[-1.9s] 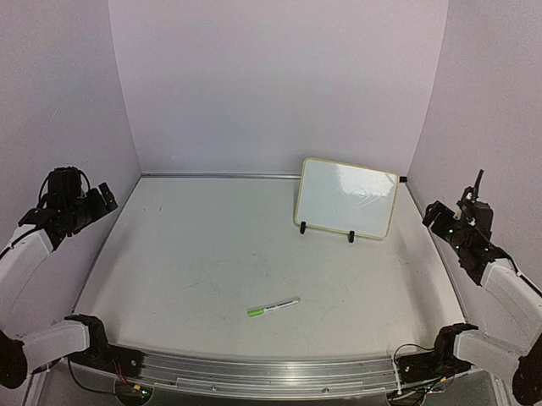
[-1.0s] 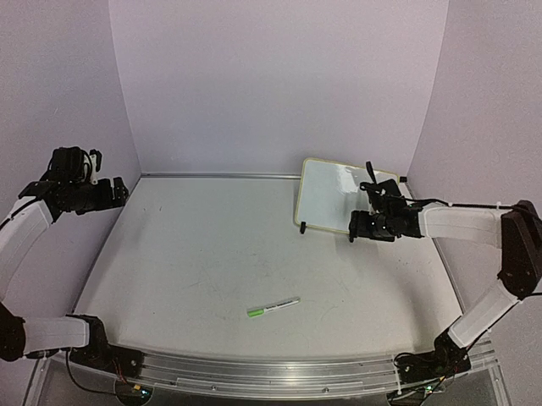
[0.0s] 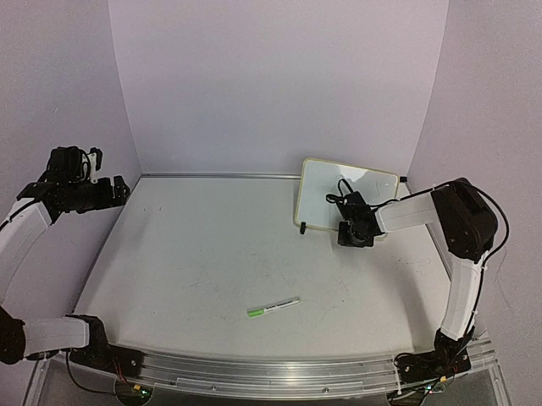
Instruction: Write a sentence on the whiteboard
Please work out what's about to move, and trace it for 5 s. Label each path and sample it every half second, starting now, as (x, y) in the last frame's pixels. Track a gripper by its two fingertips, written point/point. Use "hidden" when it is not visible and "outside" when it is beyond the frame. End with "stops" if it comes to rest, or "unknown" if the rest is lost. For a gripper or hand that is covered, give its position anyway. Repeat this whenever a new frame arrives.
small yellow-framed whiteboard: (346, 199) (316, 208) (285, 217) (275, 220) (274, 221) (274, 221) (272, 221) (269, 221) (265, 221) stops
left gripper: (129, 195)/(129, 189) (133, 195)/(132, 190) (137, 195)/(135, 190) (142, 197)/(141, 193) (145, 197)/(143, 194) (145, 198)/(144, 195) (158, 213)/(156, 210) (184, 244)/(183, 241) (210, 275)/(209, 271) (236, 306)/(235, 302) (252, 315)/(249, 309)
right gripper: (340, 243)/(347, 237) (316, 253)/(321, 246) (292, 264)/(295, 255) (279, 266)/(276, 256) (302, 236)/(303, 231) (302, 227)/(304, 223) (305, 224)/(306, 219) (313, 222)/(314, 218) (321, 221)/(322, 217) (330, 219)/(331, 215) (327, 224)/(328, 220)

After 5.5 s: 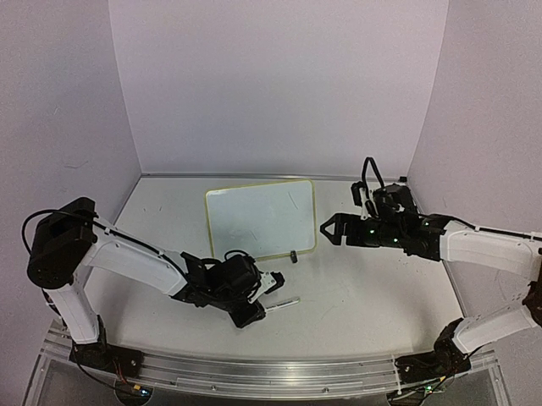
white marker pen: (275, 306) (276, 303) (274, 305) (273, 307) (272, 307) (272, 307) (275, 305) (283, 307) (287, 305) stops
left gripper: (264, 316)/(258, 306) (267, 310)/(264, 305) (264, 313)/(261, 307) (263, 316)/(259, 310) (265, 315)/(262, 309) (268, 315)/(264, 308) (270, 314)/(266, 307) (274, 316)/(272, 311) (277, 314)/(275, 309) stops
right gripper: (320, 230)/(322, 226) (320, 232)/(322, 227) (317, 248)/(319, 244) (302, 272)/(304, 268) (306, 269)/(308, 265) (310, 267)/(311, 262) (307, 271)/(308, 267) (290, 287)/(290, 282) (283, 299)/(282, 293) (281, 304)/(279, 299) (279, 307)/(277, 302)

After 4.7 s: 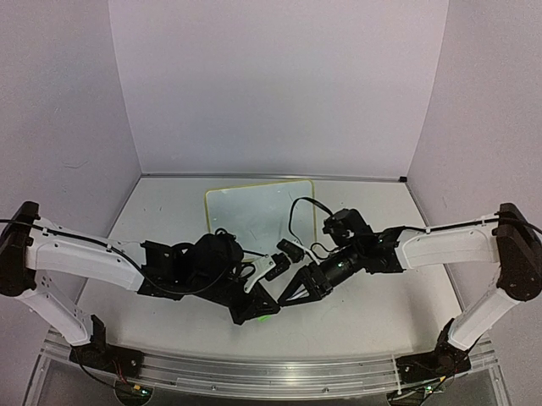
white marker pen: (289, 301) (286, 304) (285, 304) (285, 292) (285, 269) (288, 259) (292, 256) (305, 248) (318, 244) (314, 251) (314, 250)
green marker cap: (266, 316) (264, 320) (263, 318) (262, 301) (258, 278) (259, 265) (253, 265) (240, 270) (230, 300) (226, 310) (222, 316)
left gripper: (279, 311)/(278, 306) (279, 316)/(277, 310) (278, 315)/(276, 309) (276, 302)/(273, 294) (268, 283)/(265, 276) (262, 272)/(260, 265) (255, 268)/(254, 262) (243, 274)/(242, 268) (236, 302)/(235, 297) (231, 304)/(229, 300) (221, 287)/(220, 282)
right gripper: (279, 305)/(278, 300) (279, 309)/(277, 304) (279, 309)/(277, 304) (279, 295)/(278, 290) (280, 273)/(279, 267) (279, 262)/(279, 256) (287, 260)/(286, 254) (303, 251)/(303, 245) (313, 247)/(313, 242) (308, 253)/(308, 248) (307, 252)/(307, 247)

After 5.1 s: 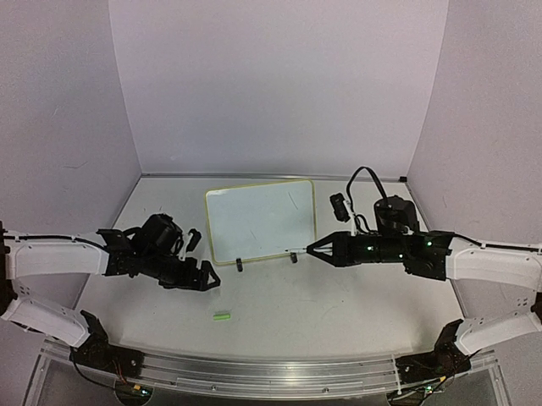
white marker pen: (314, 250) (286, 240) (261, 219) (243, 202) (241, 201) (239, 198) (237, 197) (236, 199) (237, 206) (238, 209) (237, 196)
left gripper: (220, 284)/(218, 280) (211, 236)/(209, 232) (209, 215)/(207, 210) (208, 199)/(206, 195) stops
right gripper: (307, 252)/(307, 247) (277, 242)/(277, 237) (252, 221)/(252, 216) (233, 204)/(234, 200) (232, 203)/(233, 199) (230, 200)/(230, 196) (228, 199)/(228, 195) (227, 202)/(227, 197) (227, 208)/(228, 204) (228, 212)/(229, 208) (227, 197)/(228, 193)

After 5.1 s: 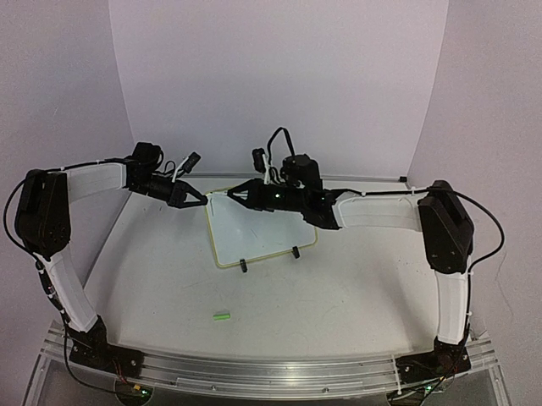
white marker pen: (237, 194) (236, 197) (239, 201) (242, 203) (241, 208) (239, 214) (241, 209) (243, 202) (243, 204) (245, 208) (246, 211)
right gripper: (227, 195)/(228, 191) (226, 200)/(227, 195) (229, 203)/(229, 199) (232, 205)/(232, 200) (231, 210)/(232, 206) (229, 216)/(230, 212) (232, 211)/(233, 207) (233, 203)/(233, 199) (233, 207)/(233, 203) (235, 210)/(235, 206) (235, 213)/(236, 209)

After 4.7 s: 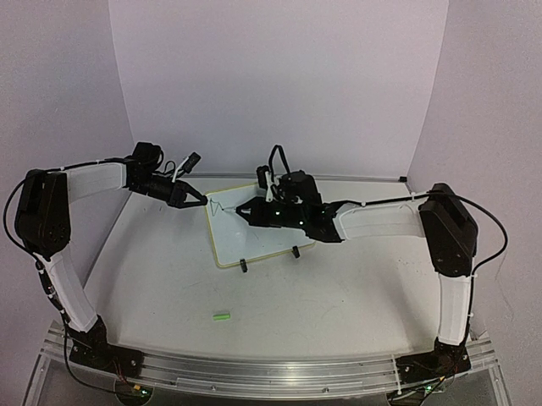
white marker pen: (246, 210) (246, 212) (245, 209) (246, 207) (249, 208) (253, 197) (260, 198) (255, 202) (252, 205) stops
right gripper: (235, 211)/(236, 207) (235, 214)/(236, 210) (235, 210)/(236, 206) (235, 208)/(236, 204) (239, 209)/(239, 205) (243, 198)/(244, 193) (249, 198)/(250, 194) (245, 204)/(246, 200) (242, 208)/(243, 204) stops

